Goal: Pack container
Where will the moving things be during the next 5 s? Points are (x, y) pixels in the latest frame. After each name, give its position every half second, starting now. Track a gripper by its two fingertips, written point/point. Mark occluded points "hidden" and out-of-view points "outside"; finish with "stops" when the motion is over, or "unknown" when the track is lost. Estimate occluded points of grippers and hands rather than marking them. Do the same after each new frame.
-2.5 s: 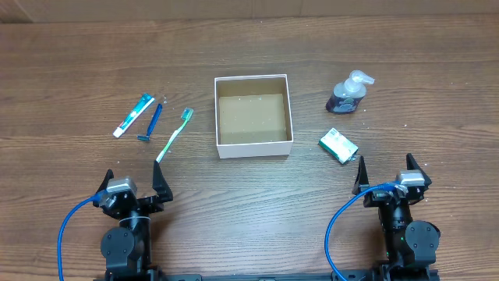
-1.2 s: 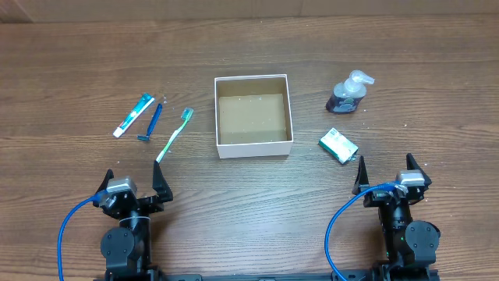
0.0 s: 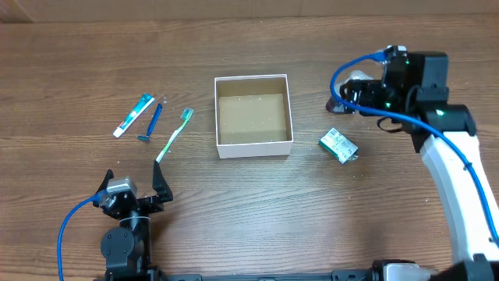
clear pump soap bottle: (348, 94) (348, 94) (348, 94) (315, 91) (282, 89) (246, 91) (236, 87) (232, 94) stops
robot's right gripper: (341, 90)/(378, 89) (341, 76)/(377, 73) (348, 75)/(362, 74) (355, 72)/(362, 71) (296, 50)/(303, 47) (239, 60)/(245, 57) (235, 59)/(241, 57) (229, 68)/(236, 66) (219, 67)/(242, 61) (220, 62)/(251, 52) (254, 90)/(262, 89)

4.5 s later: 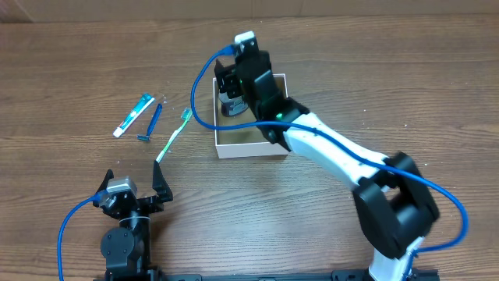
robot's right gripper: (220, 62)/(251, 52) (254, 90)/(262, 89) (237, 113)/(237, 113) (228, 115)/(228, 115) (223, 102)/(223, 102) (229, 107)/(231, 105) (286, 88)/(321, 87) (349, 105)/(386, 122) (331, 136)/(362, 154) (321, 134)/(353, 149) (318, 137)/(349, 151)

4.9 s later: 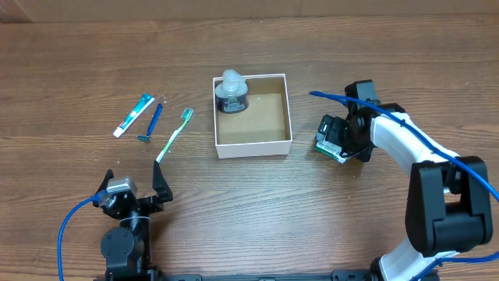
green and white soap packet: (334, 148) (335, 152) (336, 157) (340, 126) (288, 106) (263, 107) stops
robot's right gripper: (318, 138)/(349, 151) (320, 142)/(348, 154) (321, 147)/(348, 159) (327, 115)/(358, 122) (273, 99)/(302, 92) (245, 97)/(274, 87) (248, 99)/(275, 92) (247, 99)/(279, 91) (247, 104)/(283, 97) (303, 112)/(342, 115) (303, 129)/(341, 133)

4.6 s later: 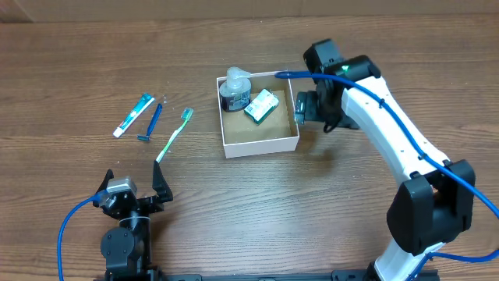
green and white toothbrush: (175, 135) (175, 135) (175, 135) (175, 135) (175, 135) (175, 135) (175, 135) (175, 135) (172, 139) (169, 91) (247, 112)
robot's left gripper: (114, 171)/(155, 162) (114, 171)/(155, 162) (114, 171)/(155, 162) (114, 171)/(155, 162) (118, 162)/(161, 158) (140, 125)/(176, 118) (151, 132)/(183, 132) (168, 131)/(193, 137) (173, 138)/(173, 138) (170, 90)/(170, 90) (257, 114)/(257, 114)
robot's right gripper: (305, 119)/(343, 122) (301, 130)/(339, 134) (296, 133)/(334, 136) (351, 105)/(385, 118) stops

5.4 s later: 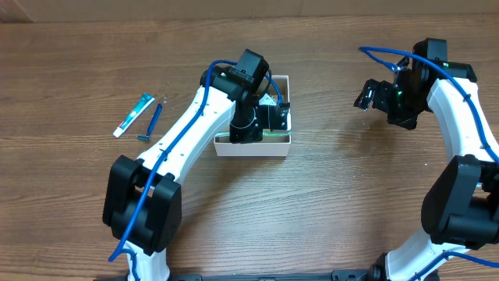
teal toothpaste tube: (134, 115) (134, 115) (134, 115) (135, 116) (146, 90) (251, 77) (254, 121) (248, 133) stops
robot's left gripper: (255, 132)/(256, 135) (248, 80)/(256, 103) (94, 88)/(128, 87) (130, 118)/(142, 119) (145, 105)/(145, 105) (259, 69)/(260, 70) (245, 108)/(251, 120) (184, 53)/(199, 69) (142, 115)/(161, 118) (141, 124)/(159, 128) (152, 130)/(152, 130)

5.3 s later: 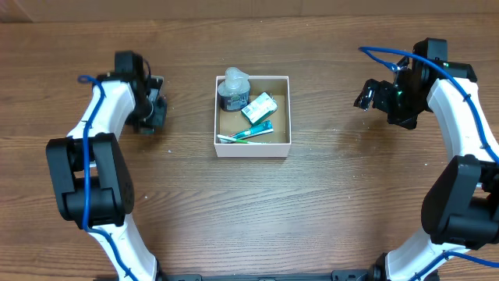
blue disposable razor: (153, 115) (221, 62) (250, 120) (250, 133) stops
robot's left gripper: (155, 123)/(156, 124) (217, 72)/(217, 72) (244, 106)/(246, 113) (237, 67)/(256, 106) (193, 60)/(235, 96) (155, 85)/(201, 113) (154, 155)/(195, 173) (148, 160)/(189, 174) stops
robot's right gripper: (355, 106)/(386, 119) (355, 106)/(386, 119) (355, 106)/(386, 119) (355, 106)/(386, 119) (355, 106)/(386, 119) (355, 106)/(386, 119) (355, 105)/(386, 119) (355, 106)/(387, 119) (355, 106)/(386, 119) (377, 84)/(419, 91) (426, 168)/(491, 156)

